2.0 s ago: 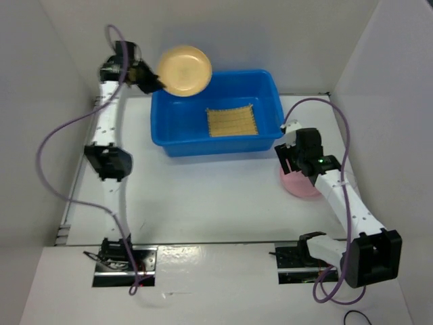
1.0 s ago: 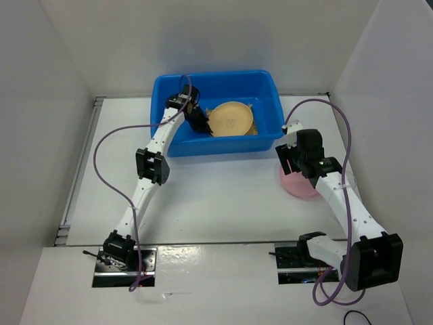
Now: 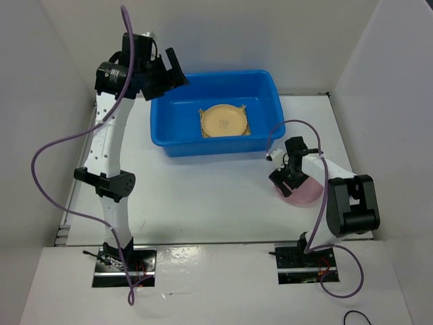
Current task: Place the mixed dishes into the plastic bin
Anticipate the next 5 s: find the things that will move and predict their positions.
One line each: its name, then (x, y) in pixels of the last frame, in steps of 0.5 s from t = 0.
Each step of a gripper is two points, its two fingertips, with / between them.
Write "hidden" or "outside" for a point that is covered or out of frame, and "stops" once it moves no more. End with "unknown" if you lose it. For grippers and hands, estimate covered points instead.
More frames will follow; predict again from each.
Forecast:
pink plate: (298, 182) (298, 182) (299, 181) (301, 179) (305, 160) (329, 97) (235, 105) (223, 117) stops
robot's left gripper: (165, 93)/(188, 82) (151, 117)/(175, 108) (131, 136)/(153, 124) (125, 139)/(146, 125) (124, 142)/(143, 127) (118, 142)/(138, 127) (117, 145)/(137, 130) (111, 164)/(131, 148) (114, 170)/(132, 153) (118, 157)/(135, 141) (131, 157)/(147, 142)
robot's right gripper: (285, 195)/(297, 183) (306, 168)/(323, 160) (312, 177)/(325, 171) (319, 170)/(319, 170) (328, 152)/(328, 152) (357, 84)/(357, 84) (251, 87)/(251, 87) (240, 108)/(240, 108) (240, 101)/(255, 91) (291, 125)/(312, 118) (314, 183)/(333, 181)

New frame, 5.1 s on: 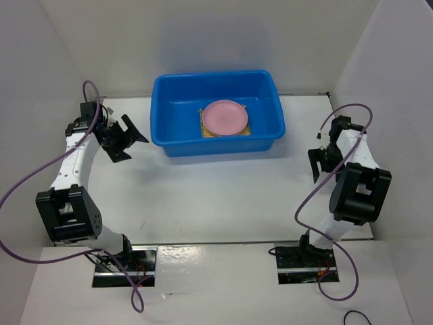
clear plastic cup: hidden hidden hidden hidden (317, 73) (253, 102) (254, 106) stops
robot's left gripper: (131, 156)/(147, 141) (131, 157)/(147, 142) (130, 161)/(146, 146) (127, 164)/(144, 149) (126, 167)/(143, 151) (124, 170)/(141, 154) (122, 172)/(140, 156) (123, 172)/(140, 156) (115, 165)/(135, 151) (125, 160)/(144, 147) (127, 159)/(146, 146)
robot's right gripper: (316, 182)/(336, 181) (321, 167)/(341, 166) (334, 172)/(354, 172) (346, 171)/(346, 171) (301, 61)/(301, 61) (250, 109)/(250, 109) (252, 111)/(252, 110) (252, 102)/(268, 90) (286, 136)/(308, 124) (330, 206)/(355, 203) (338, 210)/(345, 209)

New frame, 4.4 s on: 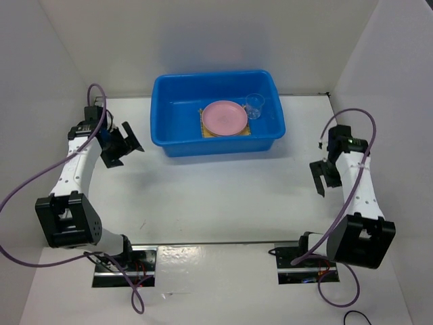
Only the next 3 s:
clear plastic cup: hidden hidden hidden (294, 98) (267, 109) (258, 119) (258, 120)
robot's left gripper: (123, 163)/(142, 150) (127, 158)/(146, 146) (123, 163)/(142, 150) (121, 172)/(140, 158) (117, 177)/(136, 163) (115, 179)/(135, 164) (110, 164)/(131, 150)
robot's right gripper: (325, 196)/(350, 191) (334, 209)/(354, 206) (350, 153)/(350, 153) (282, 103)/(282, 103) (260, 117)/(260, 117) (255, 123)/(257, 122) (257, 107)/(276, 94)

